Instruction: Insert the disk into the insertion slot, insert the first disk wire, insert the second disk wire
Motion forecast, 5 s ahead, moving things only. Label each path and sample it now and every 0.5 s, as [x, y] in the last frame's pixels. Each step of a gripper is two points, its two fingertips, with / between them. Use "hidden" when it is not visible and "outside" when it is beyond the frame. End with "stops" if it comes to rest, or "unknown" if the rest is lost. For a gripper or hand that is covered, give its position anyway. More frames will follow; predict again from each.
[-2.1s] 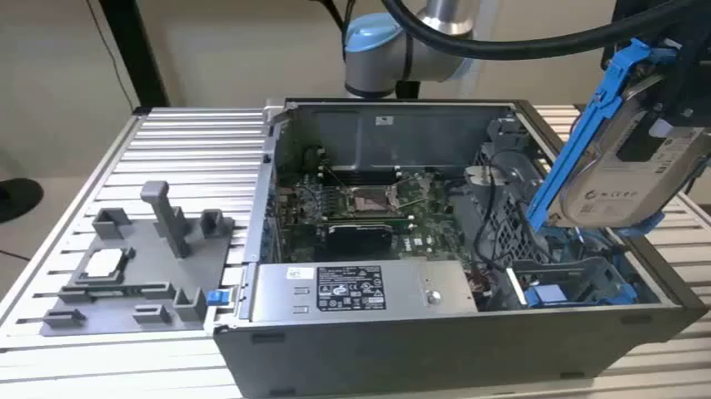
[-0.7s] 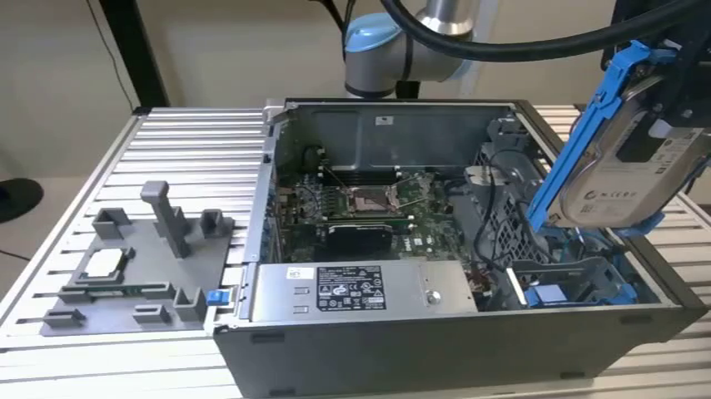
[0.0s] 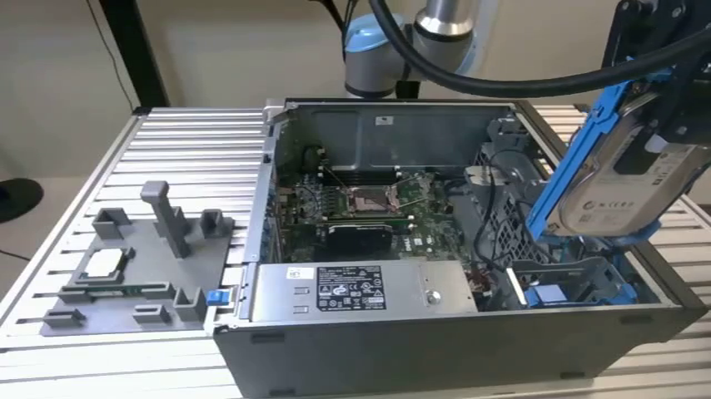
hard disk in blue caddy: [634, 164] [634, 166] [634, 168] [634, 170] [633, 171] [631, 176] [628, 180] [624, 185] stops
gripper: [616, 160]/[616, 160] [616, 164]/[616, 164] [616, 164]/[616, 164] [615, 167]/[615, 167] [615, 168]/[615, 168] [614, 171]/[614, 171] [609, 178]/[609, 178] [607, 184]/[607, 184] stops

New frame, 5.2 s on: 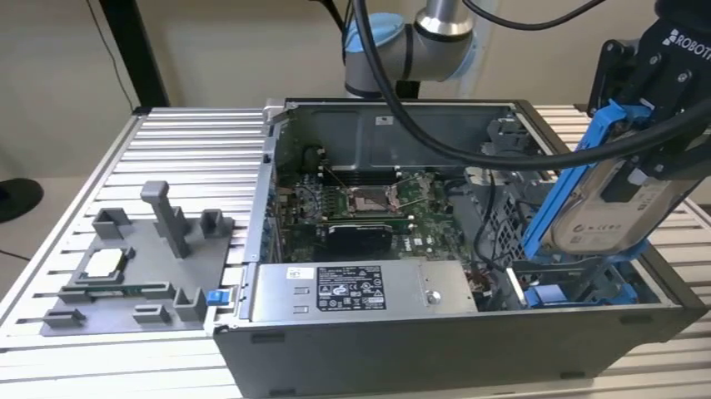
hard disk in blue caddy: [621, 190] [618, 194] [616, 199] [614, 204] [612, 208] [611, 211] [609, 213] [607, 216] stops
gripper: [604, 188]/[604, 188] [601, 192]/[601, 192] [598, 197]/[598, 197] [597, 201]/[597, 201] [596, 205]/[596, 205] [594, 208]/[594, 208] [593, 211]/[593, 211] [592, 214]/[592, 214] stops

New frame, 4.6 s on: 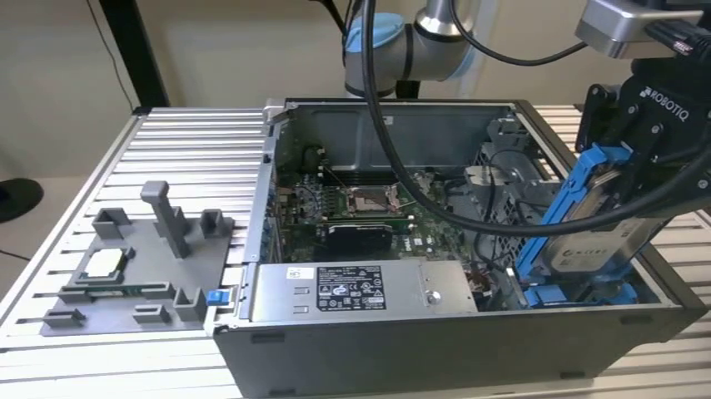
hard disk in blue caddy: [605, 219] [605, 221] [604, 222] [604, 223] [604, 223] [603, 224] [603, 224] [601, 226] [599, 230] [597, 233] [593, 238]
gripper: [591, 217]/[591, 217] [590, 219]/[590, 219] [589, 220]/[589, 220] [589, 221]/[589, 221] [588, 222]/[588, 222] [589, 222]/[589, 222] [588, 222]/[588, 222] [589, 222]/[589, 222] [586, 225]/[586, 225] [581, 229]/[581, 229] [577, 234]/[577, 234]

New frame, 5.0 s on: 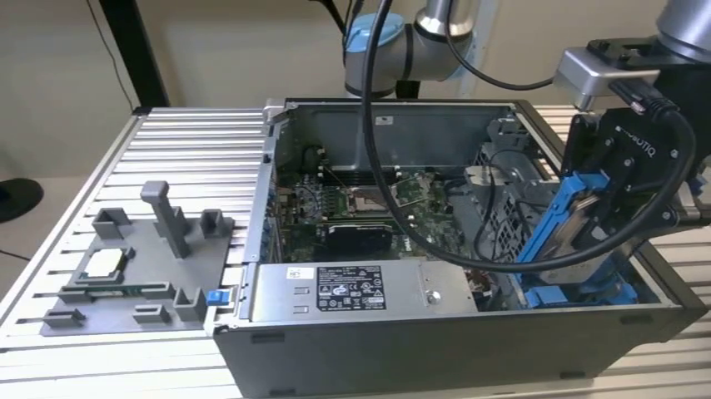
hard disk in blue caddy: [593, 238] [589, 245] [585, 250] [583, 253] [582, 255] [582, 255] [574, 266] [552, 295] stops
gripper: [577, 234]/[577, 234] [572, 240]/[572, 240] [568, 246]/[568, 246] [565, 250]/[565, 250] [565, 251]/[565, 251] [565, 251]/[565, 251] [550, 211]/[595, 280] [551, 209]/[597, 278] [559, 194]/[608, 263] [566, 183]/[617, 251] [566, 183]/[617, 251]

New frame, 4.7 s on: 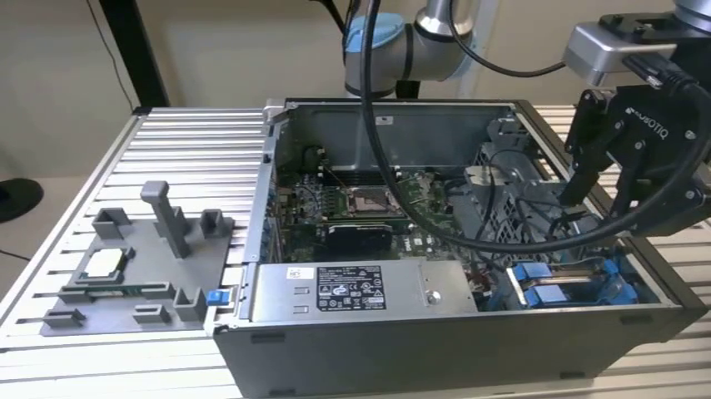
gripper: [566, 183]/[617, 251] [565, 181]/[616, 250] [562, 176]/[611, 241] [560, 179]/[612, 243] [558, 182]/[615, 246] [561, 183]/[621, 246] [559, 180]/[618, 242] [556, 178]/[612, 240] [571, 212]/[571, 212] [568, 208]/[568, 208] [568, 208]/[568, 208]

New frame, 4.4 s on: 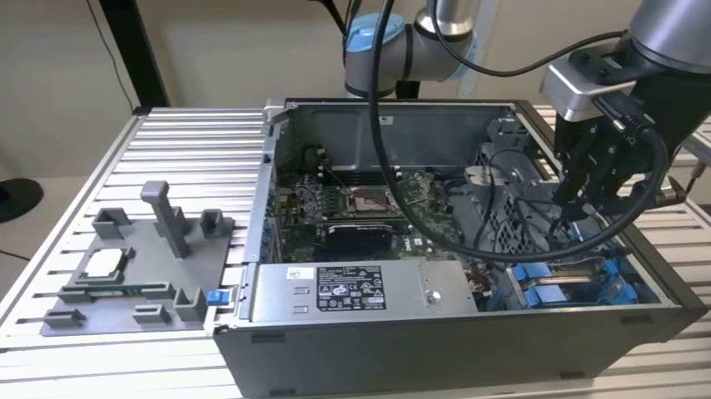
gripper: [568, 209]/[568, 209] [568, 208]/[568, 208] [569, 205]/[569, 205] [568, 205]/[568, 205] [569, 206]/[569, 206] [552, 168]/[601, 232] [553, 166]/[602, 230] [553, 166]/[603, 230] [553, 169]/[602, 233] [554, 166]/[604, 230] [556, 164]/[606, 228]

